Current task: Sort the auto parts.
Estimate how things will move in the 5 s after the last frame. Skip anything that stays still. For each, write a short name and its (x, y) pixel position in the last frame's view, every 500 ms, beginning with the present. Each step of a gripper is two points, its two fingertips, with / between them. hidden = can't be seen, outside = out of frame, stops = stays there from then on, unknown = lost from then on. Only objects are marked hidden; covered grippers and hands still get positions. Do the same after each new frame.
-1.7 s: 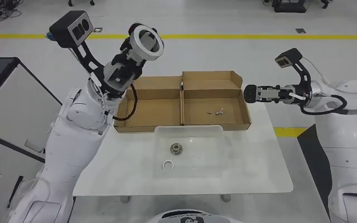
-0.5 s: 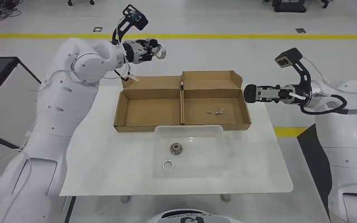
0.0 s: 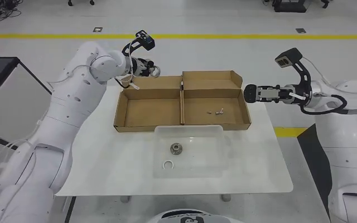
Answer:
white plastic ring: (155, 72) (159, 85) (163, 98) (164, 102) (164, 104) (166, 111) (167, 115) (167, 115) (166, 115) stops
robot's left gripper: (152, 69)/(153, 69) (159, 84)/(159, 84) (163, 96)/(163, 96) (162, 99)/(162, 99) (161, 103)/(161, 103) (164, 107)/(164, 108) (165, 112)/(165, 112) (165, 112)/(165, 112) (163, 111)/(163, 111) (156, 104)/(166, 118) (152, 89)/(167, 110)

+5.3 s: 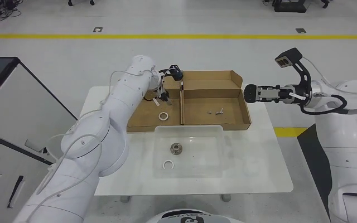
robot's left gripper: (158, 83)/(170, 105) (166, 82)/(174, 106) (179, 87)/(185, 114) (180, 87)/(186, 114) (185, 104)/(188, 134) (178, 122)/(181, 156) (174, 129)/(178, 162) (173, 133)/(180, 162) (172, 134)/(179, 158) (172, 137)/(176, 159) (173, 140)/(176, 154)

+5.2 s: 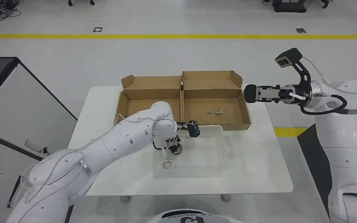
metal flange hub: (176, 149) (176, 149) (178, 145) (180, 144) (180, 139) (179, 134) (173, 114) (171, 107) (169, 100) (133, 81) (90, 58)
robot's left gripper: (174, 140)/(177, 154) (174, 142)/(177, 154) (176, 143)/(177, 147) (178, 139)/(179, 145) (178, 139)/(179, 145) (177, 131)/(179, 136) (173, 114)/(173, 118) (172, 99)/(169, 104) (170, 95)/(166, 101) (151, 77)/(143, 82) (103, 46)/(86, 50)

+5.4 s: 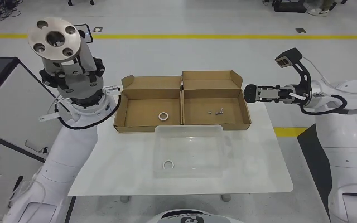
metal flange hub: (55, 40) (128, 70) (112, 68) (108, 67) (133, 74) (96, 68) (96, 59) (122, 44) (141, 46) (142, 61) (144, 71)
robot's left gripper: (71, 41)/(50, 44) (134, 68)/(122, 72) (107, 62)/(90, 66) (124, 66)/(110, 70) (132, 70)/(119, 74) (93, 66)/(75, 70) (93, 66)/(75, 70) (130, 46)/(119, 46) (147, 46)/(145, 45) (141, 62)/(144, 62) (136, 68)/(140, 69)

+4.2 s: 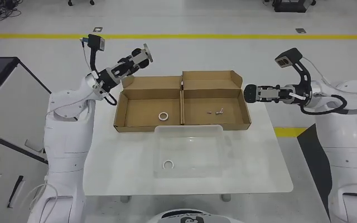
metal flange hub: (146, 54) (140, 65) (147, 75) (151, 85) (152, 95) (153, 104) (152, 108) (151, 109) stops
robot's left gripper: (147, 54)/(147, 53) (137, 66)/(140, 65) (140, 72)/(144, 73) (147, 84)/(151, 86) (146, 98)/(150, 100) (149, 103)/(153, 105) (148, 106)/(152, 108) (147, 107)/(152, 110) (138, 98)/(160, 108) (143, 84)/(163, 100) (155, 109)/(171, 136)

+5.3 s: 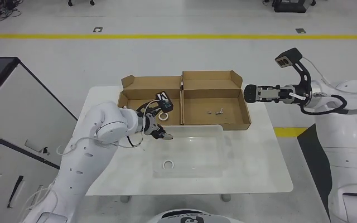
robot's left gripper: (156, 111)/(172, 139) (172, 122)/(181, 156) (176, 133)/(176, 169) (171, 138)/(171, 163) (169, 148)/(169, 165) (169, 151)/(169, 167) (170, 154)/(170, 168) (170, 155)/(170, 168) (169, 151)/(169, 164) (168, 154)/(168, 167) (168, 157)/(168, 166)

